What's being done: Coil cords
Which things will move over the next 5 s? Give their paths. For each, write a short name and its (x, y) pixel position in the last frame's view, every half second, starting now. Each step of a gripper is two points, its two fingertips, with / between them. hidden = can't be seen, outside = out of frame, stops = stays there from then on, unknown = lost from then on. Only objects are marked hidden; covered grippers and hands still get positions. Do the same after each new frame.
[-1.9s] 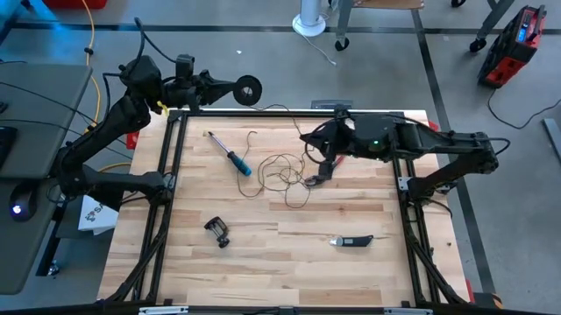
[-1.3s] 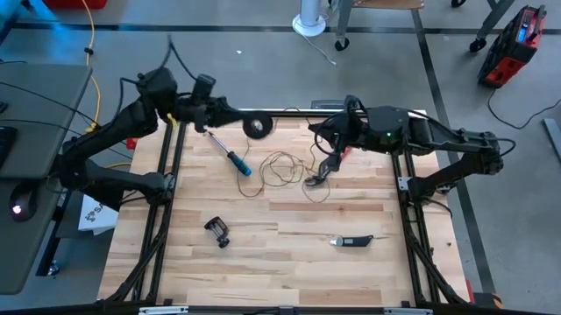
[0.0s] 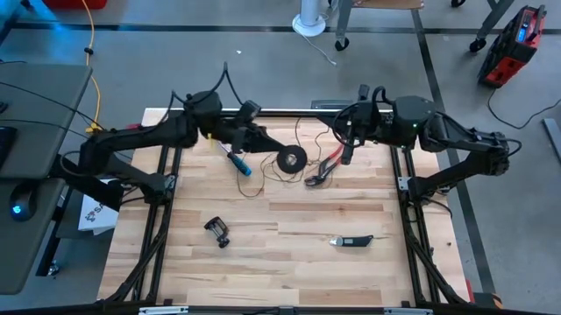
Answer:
black spool: (292, 159) (297, 139) (293, 128) (289, 130) (285, 134) (282, 129) (285, 106) (289, 93) (248, 185) (287, 224) (307, 225)
thin brown cord: (291, 163) (283, 167) (280, 169) (279, 170) (277, 170) (273, 171) (272, 171) (273, 172) (272, 179) (275, 183) (279, 184)
robot's left gripper: (285, 148)/(285, 148) (288, 131)/(288, 131) (282, 115)/(282, 115) (275, 118)/(275, 118) (274, 124)/(274, 124) (272, 119)/(272, 119) (272, 97)/(272, 97) (276, 86)/(276, 86) (270, 73)/(270, 73) (263, 131)/(263, 131) (262, 191)/(262, 191)
robot's right gripper: (317, 116)/(317, 116) (302, 129)/(302, 129) (287, 144)/(287, 144) (281, 129)/(281, 129) (279, 123)/(279, 123) (261, 131)/(261, 131) (259, 146)/(259, 146) (260, 163)/(260, 163) (266, 179)/(266, 179) (283, 165)/(283, 165) (312, 177)/(317, 168)

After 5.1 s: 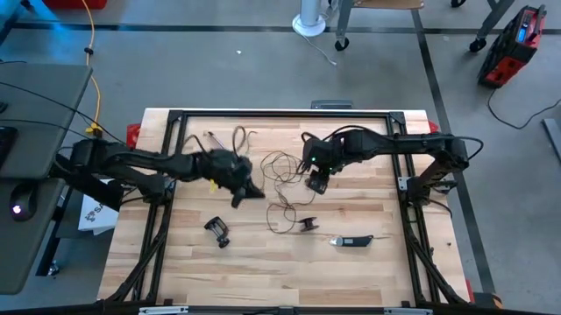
black spool: (309, 224) (309, 224) (309, 224) (309, 225) (310, 226) (307, 214) (281, 153) (263, 137) (273, 136) (273, 135) (286, 127)
robot's left gripper: (264, 199)/(264, 200) (295, 212)/(296, 222) (302, 215)/(305, 225) (300, 213)/(304, 223) (301, 217)/(303, 223) (304, 212)/(304, 212) (272, 145)/(272, 145) (256, 132)/(256, 132) (265, 128)/(265, 128) (266, 127)/(266, 127) (250, 113)/(252, 119)
robot's right gripper: (314, 177)/(320, 166) (333, 159)/(342, 148) (349, 159)/(359, 148) (349, 161)/(358, 149) (346, 161)/(355, 149) (343, 162)/(353, 150) (335, 161)/(344, 149) (284, 146)/(290, 133) (279, 150)/(282, 139) (281, 146)/(282, 142) (293, 134)/(293, 134)

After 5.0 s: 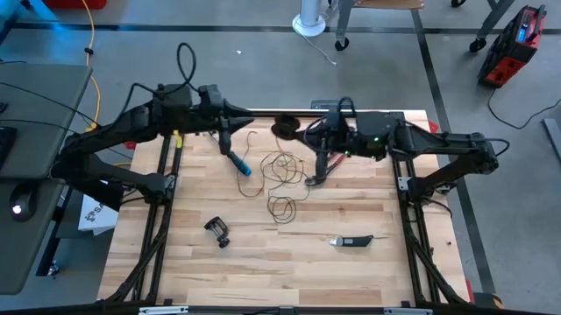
black spool: (286, 127) (284, 127) (280, 145) (274, 130) (265, 121) (255, 112) (245, 102) (249, 103) (250, 102) (249, 98) (248, 95)
robot's left gripper: (250, 113)/(252, 119) (252, 124)/(254, 133) (252, 124)/(251, 133) (255, 126)/(255, 136) (262, 132)/(262, 141) (259, 132)/(259, 132) (241, 105)/(241, 105) (244, 105)/(244, 105) (242, 102)/(242, 102) (241, 96)/(241, 96) (240, 95)/(240, 95)
robot's right gripper: (293, 134)/(293, 134) (292, 129)/(292, 129) (291, 150)/(291, 150) (283, 138)/(283, 138) (278, 142)/(278, 142) (279, 138)/(279, 138) (281, 153)/(283, 140) (262, 147)/(267, 133) (261, 142)/(264, 132) (264, 138)/(264, 138) (264, 137)/(267, 131)

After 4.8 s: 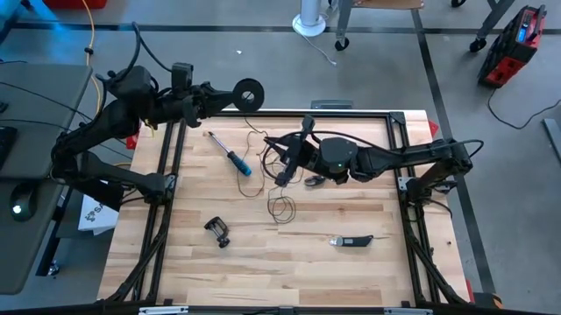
black spool: (248, 94) (248, 95) (248, 95) (245, 117) (252, 147) (272, 151) (284, 133) (270, 101) (256, 69) (253, 65) (252, 67)
robot's left gripper: (240, 94)/(240, 94) (241, 95)/(241, 95) (241, 94)/(241, 94) (235, 113)/(235, 113) (247, 145)/(247, 145) (266, 147)/(266, 147) (283, 124)/(283, 124) (270, 84)/(270, 84) (246, 62)/(246, 62) (237, 62)/(237, 62) (240, 65)/(240, 65)
robot's right gripper: (265, 139)/(265, 138) (260, 137)/(266, 124) (261, 132)/(261, 131) (269, 143)/(269, 143) (271, 134)/(271, 134) (264, 142)/(264, 142) (266, 137)/(266, 137) (266, 138)/(266, 137) (262, 151)/(265, 137) (264, 135)/(269, 121) (257, 122)/(262, 112)

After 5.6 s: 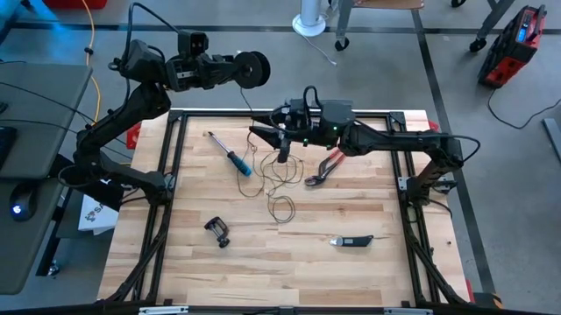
black spool: (252, 69) (252, 71) (253, 72) (254, 69) (255, 73) (257, 87) (251, 117) (261, 149) (272, 147) (282, 146) (288, 138)
robot's left gripper: (240, 67)/(240, 67) (240, 69)/(240, 69) (242, 69)/(242, 69) (243, 66)/(243, 66) (245, 66)/(245, 66) (249, 84)/(249, 84) (245, 115)/(245, 115) (256, 143)/(256, 143) (264, 169)/(264, 169) (281, 164)/(281, 164) (283, 129)/(283, 129)
robot's right gripper: (249, 128)/(252, 118) (257, 125)/(261, 115) (256, 126)/(259, 116) (252, 125)/(254, 118) (251, 132)/(251, 132) (267, 142)/(267, 142) (279, 139)/(279, 139) (281, 151)/(281, 151) (292, 152)/(292, 152) (283, 145)/(283, 145) (269, 144)/(269, 144)

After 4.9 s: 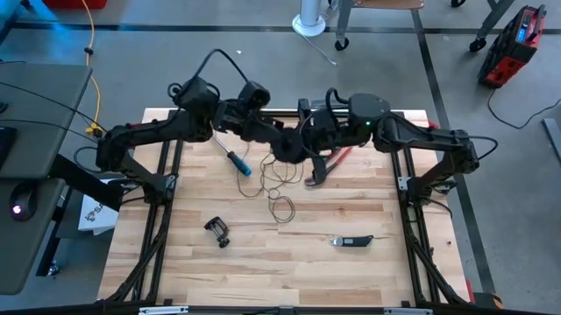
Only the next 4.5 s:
black spool: (290, 145) (280, 107) (262, 84) (249, 78) (244, 79) (242, 79) (239, 80) (238, 105) (256, 145) (280, 157)
robot's left gripper: (283, 136)/(283, 136) (273, 97)/(273, 97) (252, 78)/(252, 78) (235, 80)/(235, 80) (241, 83)/(241, 83) (241, 84)/(241, 84) (232, 81)/(232, 81) (229, 102)/(229, 102) (252, 143)/(252, 143) (276, 146)/(276, 146)
robot's right gripper: (271, 144)/(271, 144) (269, 143)/(269, 143) (271, 143)/(271, 143) (265, 133)/(270, 122) (248, 135)/(253, 124) (249, 130)/(251, 126) (266, 143)/(266, 143) (289, 140)/(289, 140) (297, 129)/(297, 129) (290, 125)/(290, 125)

